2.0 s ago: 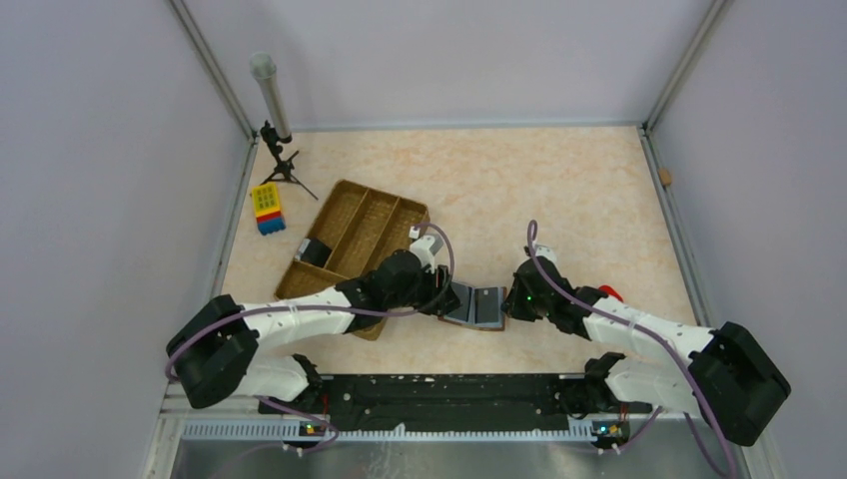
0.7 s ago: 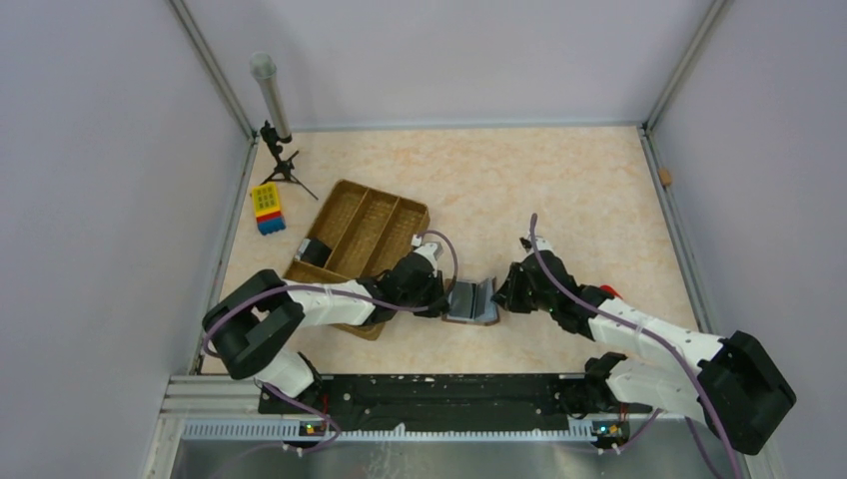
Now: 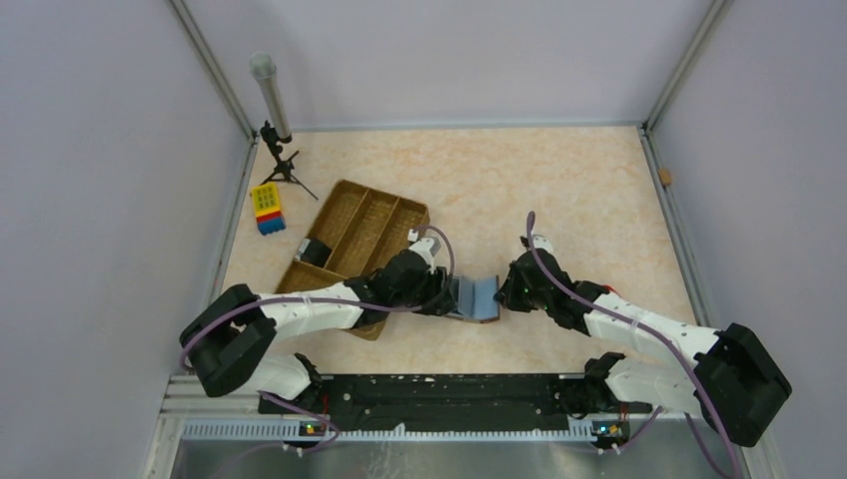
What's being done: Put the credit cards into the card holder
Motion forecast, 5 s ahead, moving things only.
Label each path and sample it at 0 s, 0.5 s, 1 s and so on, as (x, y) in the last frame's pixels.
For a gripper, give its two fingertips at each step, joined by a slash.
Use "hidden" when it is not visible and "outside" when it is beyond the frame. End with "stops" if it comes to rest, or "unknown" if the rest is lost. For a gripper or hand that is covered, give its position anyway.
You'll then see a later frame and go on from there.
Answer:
robot's left gripper: (442, 303)/(456, 305) (440, 292)/(462, 295) (439, 301)/(456, 304) (424, 266)/(455, 272) (290, 241)/(328, 238) (283, 239)/(314, 240) (307, 230)/(322, 232) (312, 233)/(323, 234) (314, 234)/(324, 236) (318, 237)/(325, 238) (322, 234)/(326, 235)
robot's right gripper: (496, 297)/(497, 297) (499, 298)/(500, 298) (513, 304)/(521, 306) (504, 283)/(536, 287) (496, 277)/(528, 277) (491, 273)/(520, 271) (492, 276)/(520, 275) (493, 276)/(521, 275) (494, 280)/(522, 280) stops

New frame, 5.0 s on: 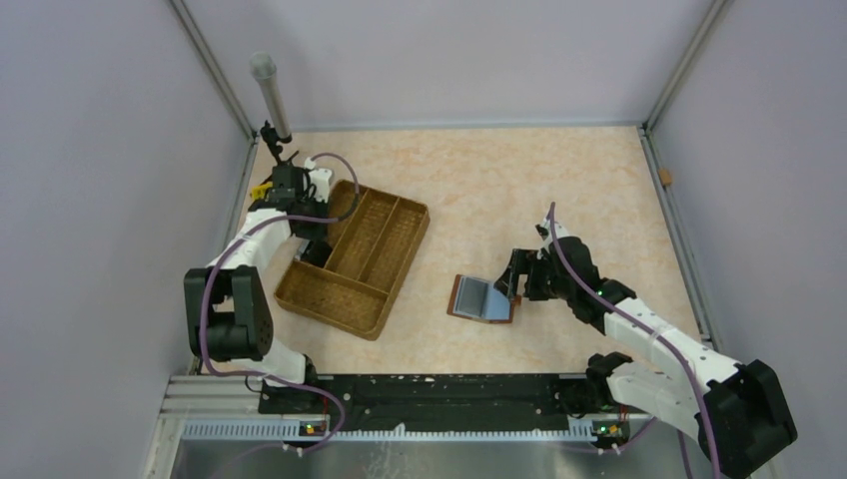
black credit card: (315, 251) (315, 251) (314, 249) (316, 245) (339, 231) (410, 270) (437, 303) (456, 302) (487, 301) (499, 302) (496, 303)
robot's left gripper: (322, 235)/(326, 236) (325, 244)/(328, 245) (330, 250)/(330, 250) (304, 234)/(304, 234) (330, 222)/(330, 222) (421, 261)/(421, 261) (443, 292)/(443, 292) (442, 278)/(451, 285) (452, 288)/(474, 293) (452, 291)/(470, 294) (453, 292)/(460, 293)
robot's right gripper: (496, 284)/(524, 284) (496, 285)/(524, 286) (497, 287)/(524, 287) (501, 285)/(529, 285) (496, 269)/(524, 264) (471, 271)/(485, 258) (446, 303)/(449, 297) (448, 299)/(448, 299) (492, 299)/(492, 299) (499, 304)/(500, 304) (496, 306)/(496, 306)

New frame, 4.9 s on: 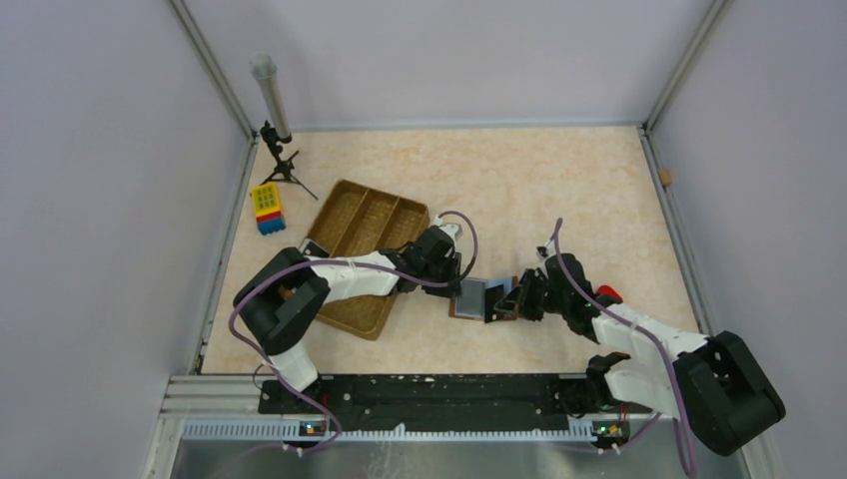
brown card holder with blue sleeves: (483, 299) (484, 300) (484, 301) (484, 302) (484, 302) (486, 302) (486, 302) (486, 302) (488, 301) (504, 300) (516, 300)
black credit card: (496, 303) (496, 303) (495, 303) (495, 303) (492, 302) (491, 300) (491, 300) (491, 300) (490, 299) (505, 298) (517, 298)
robot's right gripper: (496, 306)/(496, 306) (498, 305)/(498, 305) (496, 307)/(496, 307) (495, 306)/(495, 306) (493, 304)/(493, 304) (492, 304)/(493, 304) (494, 303)/(494, 303) (491, 304)/(491, 304) (483, 302)/(485, 303) (494, 297)/(507, 302) (502, 295)/(525, 298)

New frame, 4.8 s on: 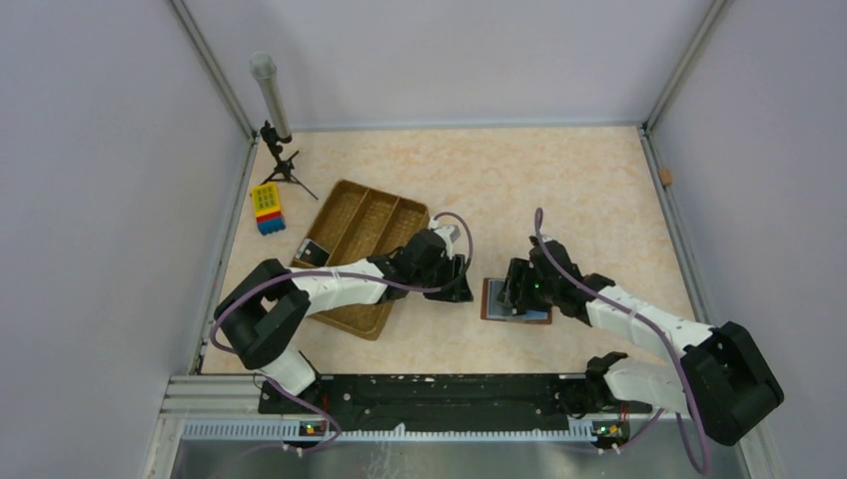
black credit card: (516, 298) (518, 298) (519, 298) (512, 297) (507, 296) (502, 295) stops
robot's left gripper: (456, 296)/(472, 298) (464, 293)/(480, 294) (478, 302)/(487, 302) (484, 304)/(487, 304) (484, 305)/(486, 305) (484, 305)/(486, 305) (458, 281)/(482, 286) (317, 228)/(353, 229) (285, 240)/(319, 240) (294, 256)/(324, 254) (286, 264)/(316, 260)
robot's right gripper: (498, 298)/(519, 302) (508, 293)/(534, 295) (507, 299)/(529, 302) (499, 299)/(516, 301) (496, 298)/(512, 300) (496, 297)/(509, 298) (500, 273)/(526, 275) stops

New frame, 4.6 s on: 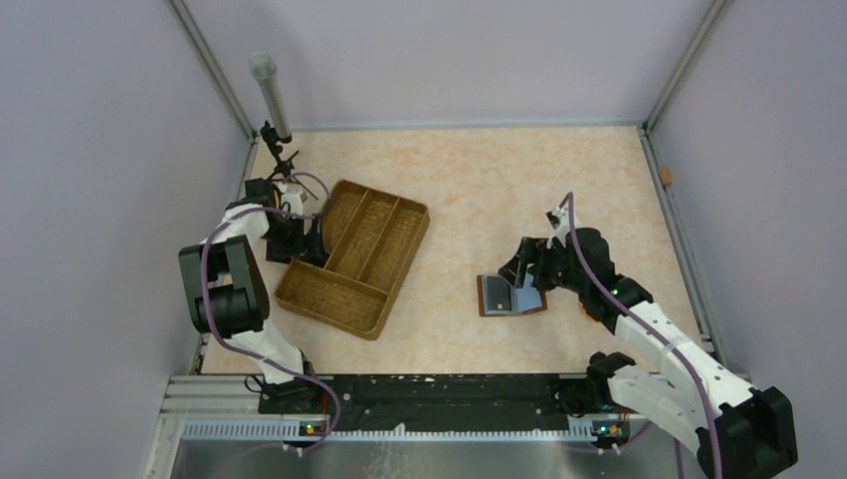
black credit card: (314, 253) (311, 252) (308, 252) (304, 251) (303, 250) (301, 249) (300, 249) (300, 249) (303, 242) (390, 238) (448, 291)
robot's left gripper: (294, 262)/(324, 259) (282, 264)/(313, 259) (274, 258)/(305, 254) (274, 254)/(297, 250) (282, 252)/(292, 250) (289, 245)/(289, 245) (300, 244)/(300, 244) (310, 253)/(310, 253) (303, 235)/(303, 235) (379, 237)/(379, 237) (443, 294)/(443, 294)
robot's right gripper: (501, 270)/(527, 269) (501, 271)/(527, 269) (500, 271)/(526, 270) (500, 272)/(526, 271) (500, 272)/(525, 271) (500, 275)/(526, 274) (499, 276)/(525, 275) (499, 278)/(524, 277) (501, 279)/(527, 278) (489, 273)/(509, 266) (469, 296)/(476, 286)

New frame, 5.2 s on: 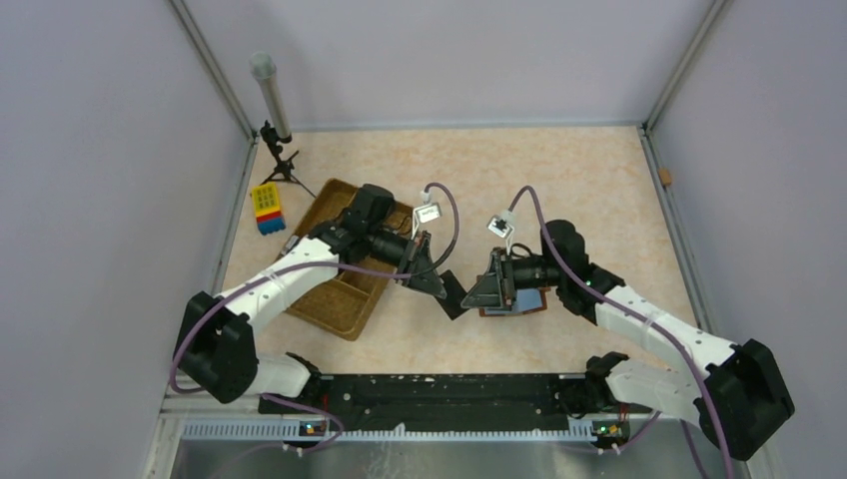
brown card holder with blue sleeves: (512, 294) (512, 294) (512, 294) (512, 294) (512, 294) (512, 294) (505, 293) (488, 294) (475, 296) stops
black credit card: (498, 294) (498, 294) (498, 294) (498, 294) (498, 294) (498, 294) (492, 293) (475, 295) hidden hidden hidden
black credit card: (451, 294) (454, 283) (457, 273) (459, 266) (470, 280) (478, 289) (480, 291) (479, 295) (470, 295) stops
robot's left gripper: (447, 294)/(447, 294) (453, 275)/(458, 280) (467, 262)/(467, 262) (465, 264)/(465, 264) (465, 277)/(465, 277) (483, 289)/(483, 289) (484, 289)/(484, 289) (485, 293)/(485, 293) (476, 292)/(476, 292) (469, 300)/(469, 300) (470, 300)/(470, 300)
robot's right gripper: (460, 303)/(462, 300) (463, 286)/(463, 286) (464, 278)/(464, 278) (465, 278)/(465, 278) (483, 254)/(505, 253) (521, 287)/(553, 292) (523, 299)/(549, 303) (506, 302)/(507, 302) (499, 304)/(500, 304) stops

